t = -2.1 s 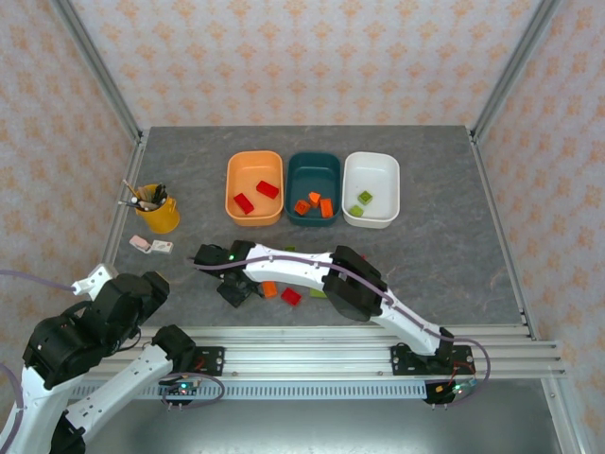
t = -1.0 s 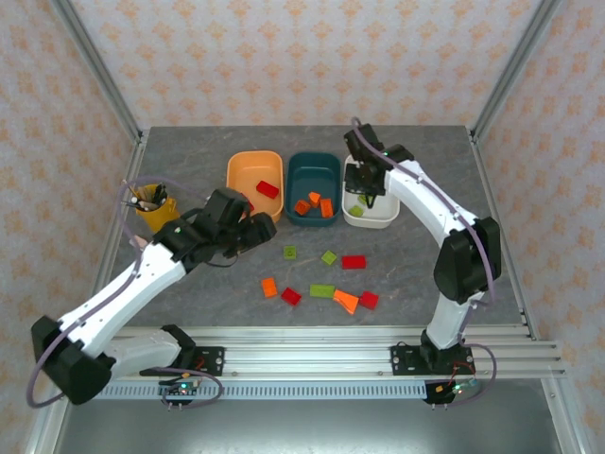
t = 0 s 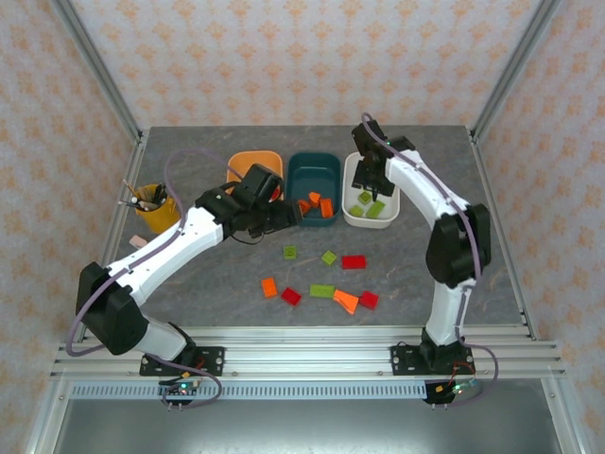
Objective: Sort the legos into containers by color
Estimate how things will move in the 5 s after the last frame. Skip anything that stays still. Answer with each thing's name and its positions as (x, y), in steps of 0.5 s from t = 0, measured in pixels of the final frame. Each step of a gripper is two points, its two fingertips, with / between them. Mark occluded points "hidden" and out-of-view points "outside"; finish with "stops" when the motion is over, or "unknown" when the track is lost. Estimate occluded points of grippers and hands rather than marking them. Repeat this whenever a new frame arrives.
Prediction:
small red lego: (291, 296) (291, 296) (291, 296) (291, 296) (296, 289) (287, 265) (274, 237) (261, 209) stops
robot's left gripper: (271, 225)/(296, 217) (260, 276)/(284, 267) (279, 303)/(301, 283) (283, 306)/(298, 289) (289, 298)/(296, 290) (267, 216)/(275, 209) (260, 201)/(269, 197) (253, 211)/(267, 206) (238, 191)/(260, 182) (191, 250)/(219, 237) (188, 284)/(215, 271)
robot's right gripper: (363, 185)/(381, 189) (337, 235)/(361, 237) (331, 279)/(355, 281) (335, 278)/(359, 280) (336, 277)/(360, 280) (330, 229)/(354, 234) (309, 198)/(333, 210) (309, 204)/(333, 216) (293, 224)/(320, 226) (261, 288)/(285, 279) (265, 290)/(278, 286)

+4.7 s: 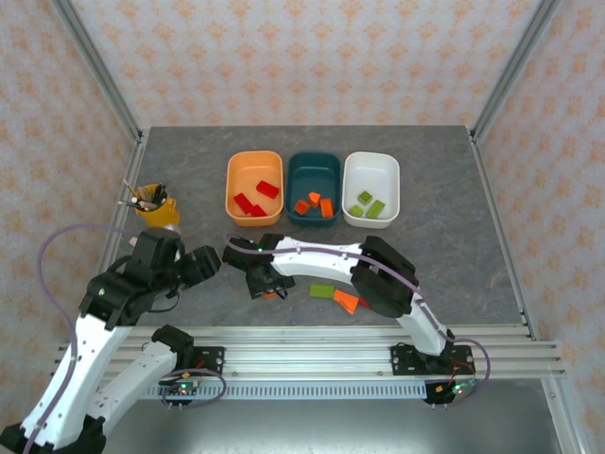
orange rectangular lego: (269, 288) (269, 288) hidden (305, 183) stops
green square lego: hidden hidden (290, 253) (290, 253) (290, 253) (290, 253) (290, 253) (290, 253) (290, 252) hidden (369, 180)
robot's left gripper: (187, 271)/(214, 258) (193, 287)/(219, 275) (219, 256)/(243, 243) (250, 213)/(273, 199) (253, 211)/(276, 198) (245, 217)/(269, 205) (232, 271)/(256, 263) (223, 287)/(245, 276) (223, 288)/(244, 277) (250, 255)/(273, 244) (295, 216)/(318, 206)
robot's right gripper: (262, 290)/(283, 283) (267, 288)/(276, 285) (289, 213)/(298, 214) (301, 178)/(308, 180) (294, 175)/(311, 178) (306, 159)/(324, 162) (290, 242)/(312, 241) (283, 252)/(302, 250) (288, 252)/(297, 251) (337, 190)/(346, 192) (368, 178)/(376, 181)

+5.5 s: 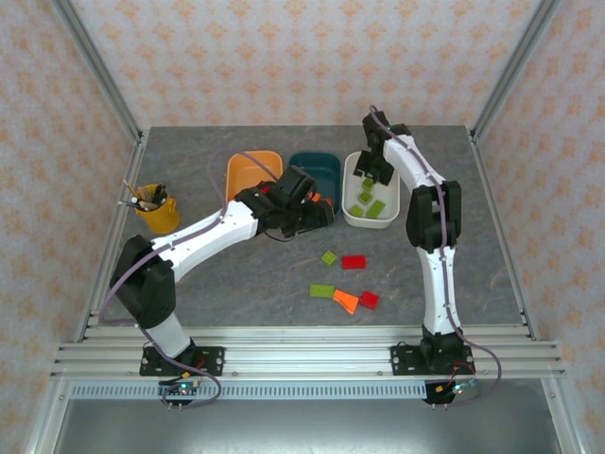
long red lego: (354, 262) (354, 262) (354, 262) (354, 262) (354, 262) (349, 250) (332, 223) (314, 196) (276, 184) (242, 180) (245, 187)
robot's left gripper: (305, 226)/(328, 219) (319, 269)/(340, 253) (338, 282)/(358, 266) (346, 274)/(364, 254) (346, 270)/(357, 248) (349, 267)/(355, 255) (349, 254)/(355, 246) (312, 190)/(320, 183) (256, 171)/(265, 166) (236, 180)/(245, 177) (237, 185)/(249, 181)
robot's right gripper: (361, 176)/(378, 181) (357, 194)/(377, 198) (385, 246)/(405, 252) (390, 249)/(411, 255) (391, 251)/(412, 257) (392, 250)/(413, 257) (397, 243)/(418, 250) (376, 214)/(400, 224) (341, 203)/(363, 216) (325, 194)/(346, 209) (321, 195)/(342, 209)

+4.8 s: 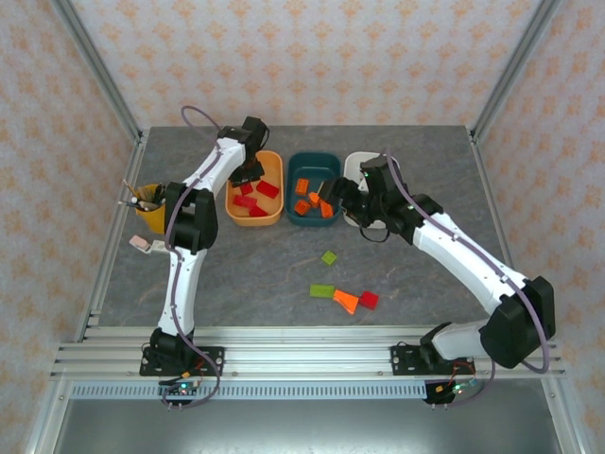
green rectangular lego: (322, 290) (322, 290) (322, 290) (322, 290) (322, 290) (323, 284) (328, 255) (333, 225) (345, 203) (360, 184) (355, 186)
robot's left gripper: (238, 184)/(248, 181) (237, 186)/(255, 180) (234, 174)/(260, 164) (233, 260)/(259, 253) (220, 272)/(245, 264) (215, 273)/(240, 264) (216, 273)/(240, 264) (228, 267)/(253, 258) (263, 235)/(287, 228) (278, 218)/(303, 211) (295, 216)/(320, 215)
robot's right gripper: (322, 194)/(343, 208) (321, 196)/(342, 210) (330, 241)/(354, 242) (324, 281)/(347, 272) (314, 299)/(332, 281) (316, 297)/(330, 283) (319, 290)/(326, 284) (319, 236)/(327, 233) (357, 175)/(365, 177) (353, 178)/(363, 181) (352, 169)/(368, 174)

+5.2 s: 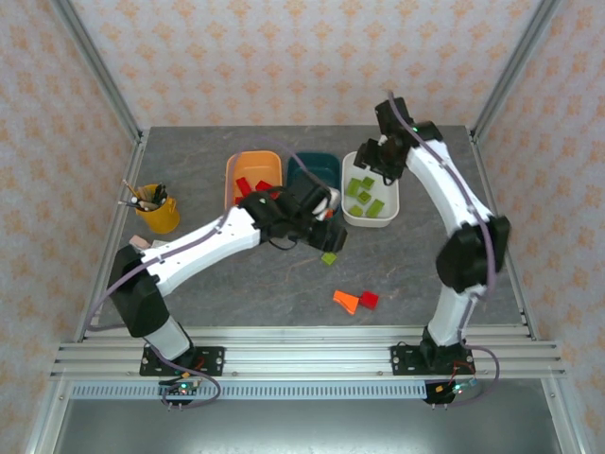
small red lego: (369, 300) hidden hidden hidden hidden hidden hidden hidden hidden hidden (264, 172)
robot's left gripper: (317, 230)/(340, 240) (363, 277)/(375, 304) (367, 280)/(374, 311) (367, 287)/(370, 312) (370, 292)/(372, 303) (363, 273)/(367, 283) (334, 209)/(343, 216) (261, 168)/(271, 169) (256, 164)/(266, 163) (256, 173)/(267, 172) (248, 173)/(269, 169)
robot's right gripper: (361, 165)/(380, 172) (398, 227)/(420, 242) (427, 230)/(451, 250) (431, 234)/(454, 255) (432, 235)/(454, 256) (435, 217)/(458, 238) (406, 202)/(428, 219) (338, 185)/(356, 200) (317, 177)/(334, 191) (318, 179)/(335, 193) (326, 186)/(345, 198)

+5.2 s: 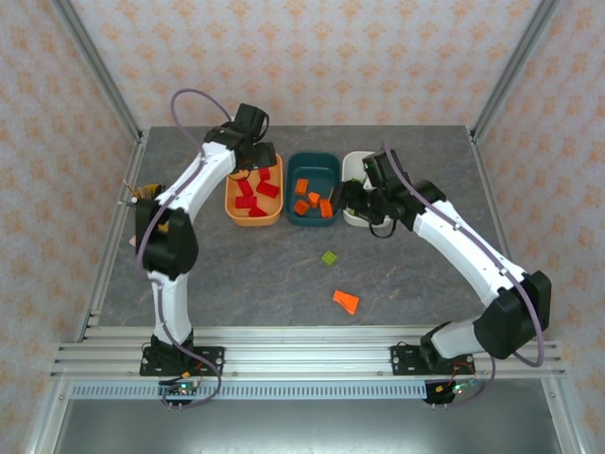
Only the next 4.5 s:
green square lego: (329, 257) (329, 257) (329, 257) (329, 257) (335, 248) (364, 204) (378, 187) (378, 192) hidden hidden
robot's left gripper: (242, 165)/(267, 160) (242, 222)/(276, 215) (225, 261)/(258, 254) (223, 261)/(256, 254) (227, 262)/(260, 255) (271, 220)/(304, 213) (296, 205)/(329, 200) (296, 205)/(329, 200) (281, 218)/(314, 214) (248, 267)/(279, 258)
robot's right gripper: (335, 200)/(356, 209) (333, 242)/(356, 243) (325, 249)/(344, 259) (325, 255)/(339, 264) (329, 253)/(336, 258) (375, 191)/(382, 196) (381, 188)/(389, 191) (375, 185)/(387, 190) (363, 165)/(379, 171) (340, 246)/(362, 244)

